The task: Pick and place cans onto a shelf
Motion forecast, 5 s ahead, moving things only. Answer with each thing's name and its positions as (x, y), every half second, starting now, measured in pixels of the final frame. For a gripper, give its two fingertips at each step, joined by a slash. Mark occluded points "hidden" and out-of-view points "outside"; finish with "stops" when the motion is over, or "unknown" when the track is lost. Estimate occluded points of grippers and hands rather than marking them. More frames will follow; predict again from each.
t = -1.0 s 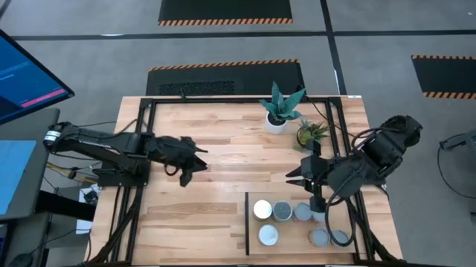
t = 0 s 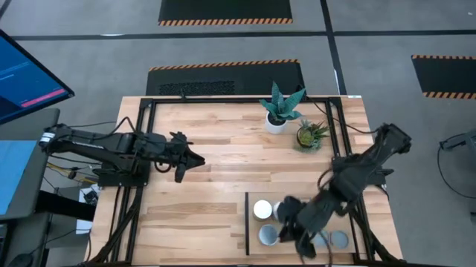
robot's left gripper: (204, 160)/(205, 163) (209, 165)/(209, 167) (209, 165)/(209, 168) (209, 165)/(209, 168) (209, 165)/(209, 168) (209, 165)/(209, 168) (201, 174)/(200, 176) (189, 172)/(188, 174) (192, 166)/(192, 168) (189, 171)/(188, 174) (188, 167)/(187, 170)
robot's right gripper: (280, 243)/(279, 237) (293, 249)/(293, 243) (280, 239)/(281, 234) (278, 240)/(279, 235) (275, 240)/(276, 235) (294, 243)/(294, 237) (295, 224)/(292, 218) (295, 207)/(291, 202) (298, 185)/(295, 180) (291, 179)/(289, 174) (291, 180)/(289, 176)

